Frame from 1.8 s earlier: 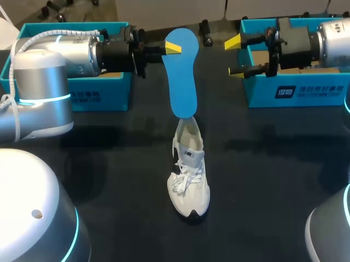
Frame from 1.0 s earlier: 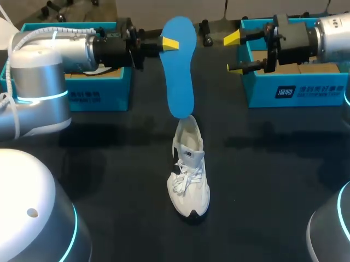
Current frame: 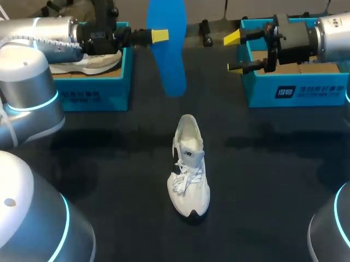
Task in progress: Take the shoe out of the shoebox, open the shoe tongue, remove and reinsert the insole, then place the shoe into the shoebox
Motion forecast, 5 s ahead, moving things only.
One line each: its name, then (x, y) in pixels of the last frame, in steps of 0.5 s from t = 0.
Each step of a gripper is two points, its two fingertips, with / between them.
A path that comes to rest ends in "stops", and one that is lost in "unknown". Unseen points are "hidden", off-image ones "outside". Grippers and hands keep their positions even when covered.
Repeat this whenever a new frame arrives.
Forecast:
black and blue insole: (168, 38) (168, 38) (167, 38) (166, 43) (167, 49) (169, 47) (174, 48) (182, 48) (190, 48) (196, 47) (197, 47)
robot's left gripper: (168, 33)/(168, 34) (168, 37)/(168, 39) (168, 38)/(167, 39) (166, 45)/(166, 47) (167, 48)/(166, 50) (169, 47)/(169, 49) (173, 51)/(173, 52) (182, 51)/(182, 52) (191, 49)/(191, 51) (196, 50)/(196, 51) (198, 49)/(198, 51)
robot's right gripper: (224, 44)/(228, 66) (224, 44)/(228, 66) (224, 44)/(228, 67) (224, 44)/(228, 67) (224, 44)/(228, 67) (224, 44)/(227, 67) (213, 43)/(216, 65) (202, 47)/(205, 64) (198, 54)/(199, 64) (195, 55)/(197, 65) (196, 58)/(196, 63)

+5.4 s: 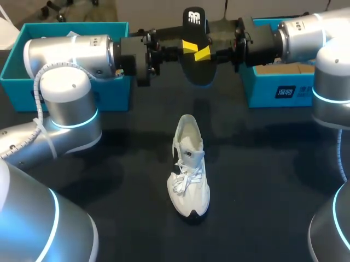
black and blue insole: (197, 48) (199, 46) (202, 43) (206, 34) (208, 32) (207, 33) (207, 33) (207, 33) (201, 34) (192, 44) (191, 45)
robot's left gripper: (197, 50)/(197, 51) (196, 41)/(195, 58) (180, 37)/(179, 65) (166, 39)/(167, 72) (163, 51)/(165, 83) (163, 53)/(166, 82) (163, 53)/(166, 82) (163, 53)/(166, 81) (160, 69)/(162, 96) (160, 90)/(160, 116) (161, 110)/(158, 135)
robot's right gripper: (195, 59)/(195, 60) (195, 58)/(195, 59) (201, 55)/(201, 56) (205, 47)/(205, 47) (206, 45)/(206, 45) (205, 46)/(205, 47) (205, 46)/(205, 46) (205, 46)/(205, 46) (199, 50)/(199, 49) (191, 66)/(191, 66) (190, 67)/(190, 66)

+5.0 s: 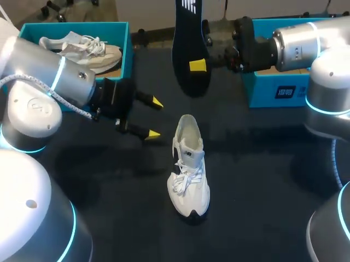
black and blue insole: (191, 45) (188, 53) (186, 60) (184, 66) (182, 72) (182, 75) (186, 85) (187, 90) (187, 94) (187, 97) (187, 102)
robot's left gripper: (161, 110)/(158, 135) (161, 112)/(159, 137) (162, 117)/(160, 142) (164, 118)/(162, 143) (166, 124)/(163, 148) (168, 121)/(166, 146) (166, 120)/(165, 145) stops
robot's right gripper: (190, 67)/(190, 66) (190, 71)/(189, 70) (182, 96)/(182, 96) (180, 100)/(180, 100) (180, 100)/(180, 100) (180, 101)/(180, 101) (185, 109)/(185, 109) (185, 115)/(185, 114) (186, 115)/(186, 114) (186, 120)/(186, 120) (184, 123)/(184, 122)

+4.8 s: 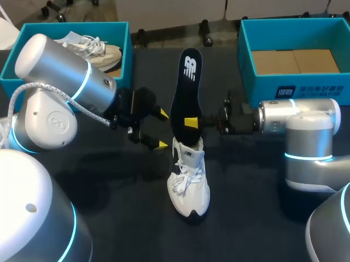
black and blue insole: (187, 99) (187, 105) (188, 110) (188, 116) (187, 117) (187, 117) (186, 119) (186, 124) (187, 129) (187, 135) (187, 142)
robot's right gripper: (185, 122)/(185, 121) (184, 126)/(184, 125) (187, 132)/(187, 132) (187, 140)/(187, 140) (186, 142)/(187, 140) (185, 132)/(186, 129) (184, 127)/(184, 127) (187, 142)/(187, 141) (187, 137)/(188, 134) (183, 130)/(183, 128) (185, 141)/(185, 140)

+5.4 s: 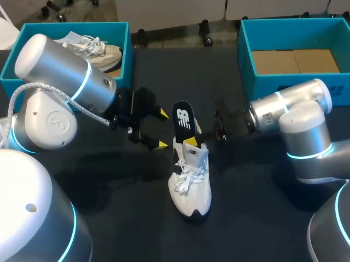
black and blue insole: (187, 147) (187, 147) (187, 151) (187, 158) (188, 159) (189, 157) (189, 155) stops
robot's right gripper: (185, 145)/(185, 144) (184, 134)/(185, 132) (182, 134)/(182, 133) (184, 145)/(184, 145) (185, 137)/(186, 135) (186, 132)/(186, 132) (188, 134)/(188, 134) (186, 132)/(186, 132) (184, 132)/(185, 131) (186, 135)/(187, 132) (185, 141)/(187, 139)

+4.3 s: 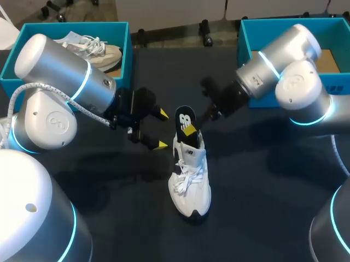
black and blue insole: (189, 153) (189, 153) (189, 154) (189, 152) (189, 158) (190, 159) (190, 159) (190, 159) (189, 161) (190, 166) (190, 164)
robot's right gripper: (185, 134)/(187, 131) (185, 139)/(187, 136) (186, 145)/(188, 142) (186, 143)/(186, 143) (188, 153)/(189, 153) (185, 153)/(187, 151) (183, 144)/(186, 141) (184, 143)/(186, 141) (184, 138)/(186, 137) (186, 148)/(186, 148) (185, 148)/(187, 146)

